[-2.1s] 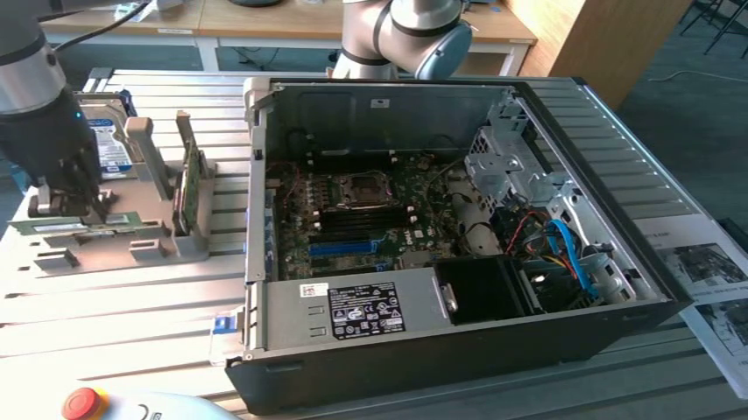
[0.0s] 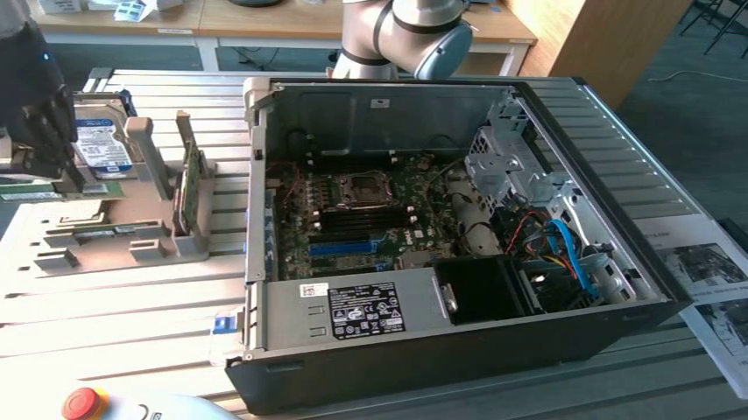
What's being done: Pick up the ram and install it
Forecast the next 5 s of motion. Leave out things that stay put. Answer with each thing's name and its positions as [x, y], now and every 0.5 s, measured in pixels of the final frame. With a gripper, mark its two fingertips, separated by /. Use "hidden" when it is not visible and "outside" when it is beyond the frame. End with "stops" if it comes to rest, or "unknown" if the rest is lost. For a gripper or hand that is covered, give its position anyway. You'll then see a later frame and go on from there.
green RAM stick: [51, 191] [43, 183] [35, 174] [27, 165] [19, 156] [17, 155] [16, 154] [15, 153] [14, 152] [23, 152] [37, 152]
gripper: [77, 187]/[77, 189] [69, 176]/[68, 177] [61, 166]/[60, 167] [53, 157]/[53, 158] [51, 154]/[50, 155] [51, 154]/[50, 155] [51, 152]/[50, 153] [50, 149]/[49, 150] [50, 149]/[49, 150] [57, 149]/[57, 151] [74, 150]/[73, 151]

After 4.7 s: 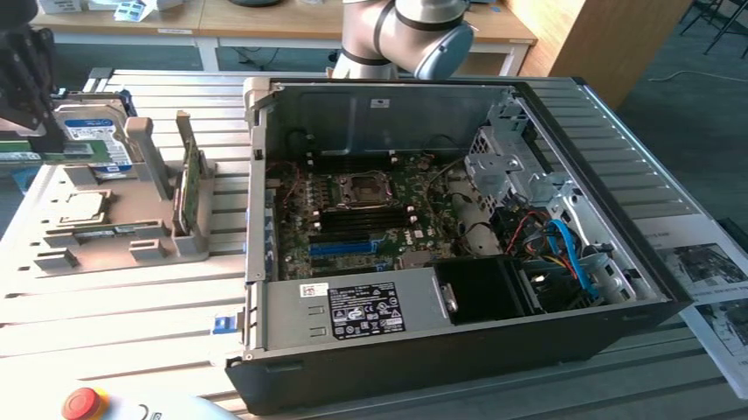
green RAM stick: [27, 152] [44, 153] [65, 153] [86, 154] [111, 154] [135, 154] [159, 154] [181, 154] [203, 154] [224, 154] [245, 154]
gripper: [64, 150]/[63, 151] [81, 150]/[81, 151] [101, 150]/[101, 152] [124, 150]/[123, 152] [147, 151]/[147, 152] [170, 151]/[170, 152] [192, 150]/[192, 151] [213, 150]/[213, 151] [233, 150]/[233, 151] [254, 150]/[254, 151] [274, 150]/[274, 151]

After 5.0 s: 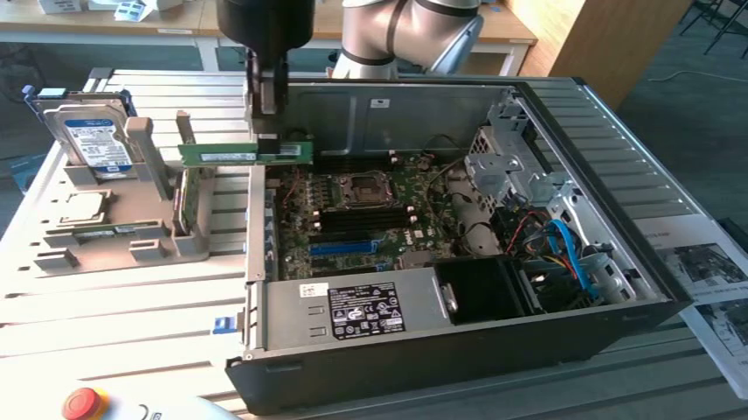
green RAM stick: [245, 154] [266, 154] [287, 154] [309, 154] [330, 154] [346, 154] [361, 154] [376, 154] [382, 153] [382, 151] [381, 146]
gripper: [274, 150]/[274, 151] [294, 150]/[294, 151] [314, 150]/[314, 151] [334, 149]/[334, 150] [353, 149]/[354, 150] [373, 149]/[373, 150] [392, 148]/[392, 149] [404, 148]/[405, 149] [404, 148]/[405, 149] [404, 145]/[405, 146] [403, 139]/[404, 140]

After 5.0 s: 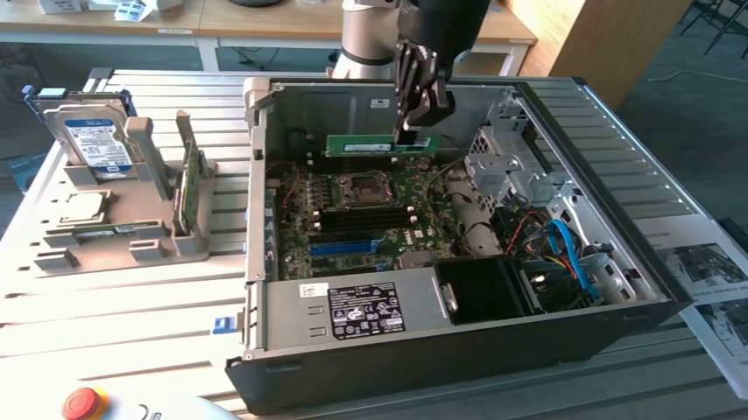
green RAM stick: [381, 146] [381, 141] [381, 138] [381, 138] [380, 138] [380, 140] [379, 146] [378, 151] [378, 156] [377, 162] [376, 167]
gripper: [403, 139]/[404, 140] [402, 133]/[402, 134] [401, 131]/[401, 132] [401, 131]/[401, 132] [401, 131]/[401, 132] [401, 134]/[401, 135] [399, 140]/[400, 141] [398, 146]/[399, 147] [397, 151]/[397, 152] [396, 157]/[397, 158] [395, 162]/[395, 163]

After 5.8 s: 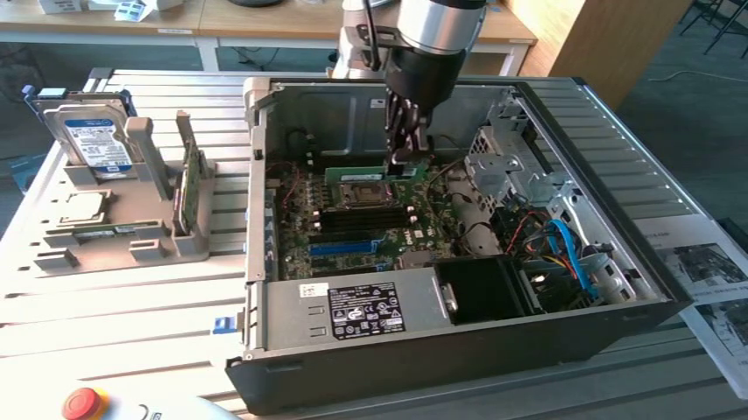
green RAM stick: [375, 175] [374, 180] [374, 184] [373, 189] [372, 194] [371, 199] [370, 203] [370, 207] stops
gripper: [394, 170]/[394, 171] [392, 175]/[393, 176] [391, 180]/[392, 181] [391, 184]/[391, 185] [390, 189]/[390, 190] [389, 194]/[389, 194] [388, 198]/[388, 199] [387, 202]/[387, 203] stops

